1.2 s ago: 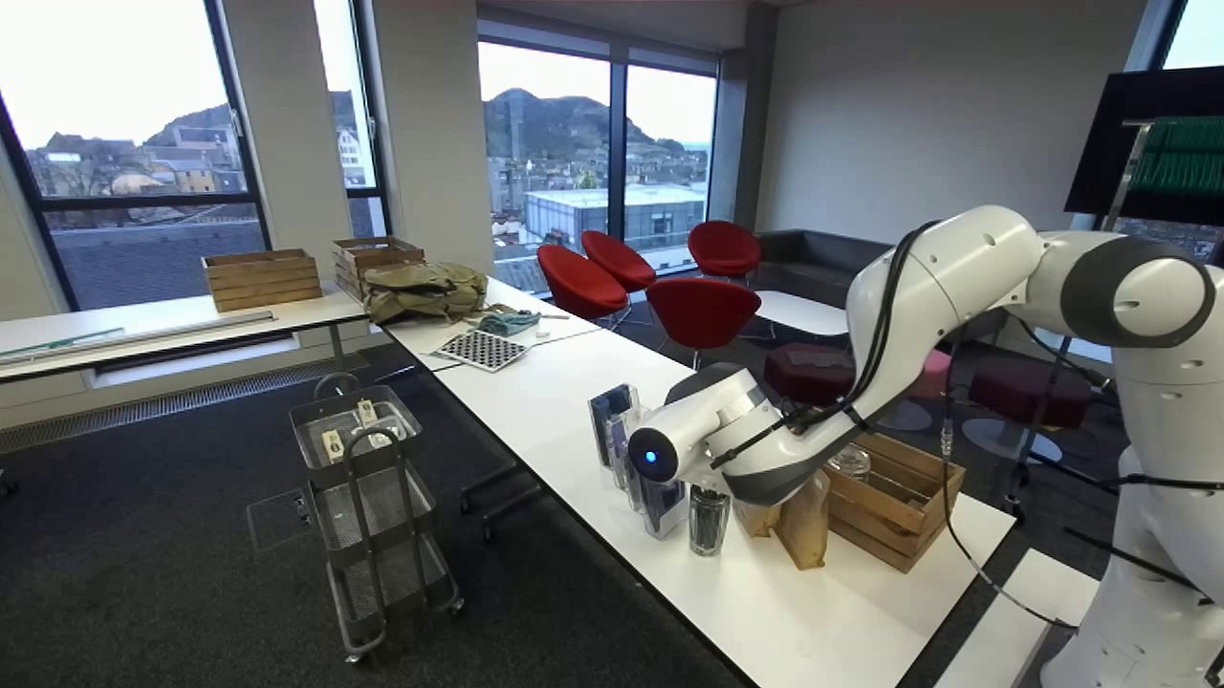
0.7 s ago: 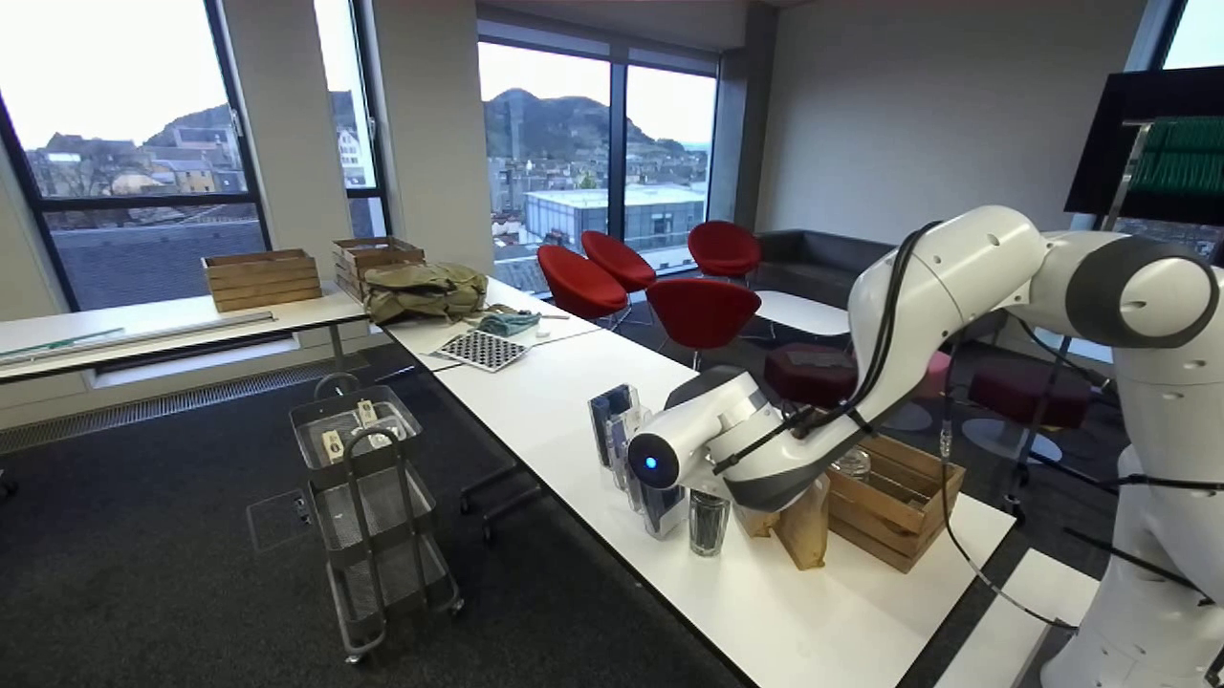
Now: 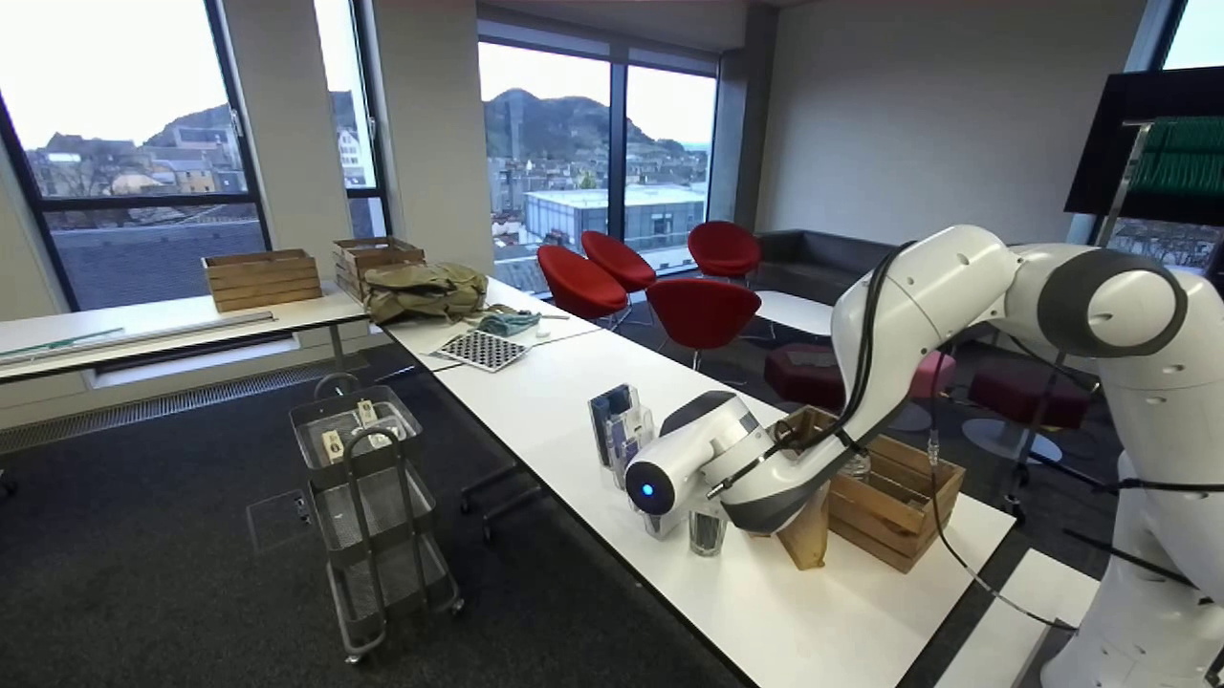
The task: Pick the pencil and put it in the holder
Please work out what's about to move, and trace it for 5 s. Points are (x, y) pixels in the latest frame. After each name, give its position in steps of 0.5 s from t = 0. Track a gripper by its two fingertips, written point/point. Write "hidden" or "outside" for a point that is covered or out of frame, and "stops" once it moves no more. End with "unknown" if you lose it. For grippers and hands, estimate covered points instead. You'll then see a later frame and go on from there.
pencil holder cup: (708, 520) hidden hidden hidden hidden hidden (717, 497) stops
gripper: (719, 421)/(716, 420) (712, 445)/(709, 444) (704, 440)/(701, 439) (702, 434)/(699, 433) (709, 437)/(691, 431) (713, 437)/(685, 428) (719, 445)/(678, 432) (738, 425)/(689, 408) (746, 429)/(688, 407) (713, 461)/(662, 434) (755, 550)/(701, 531)

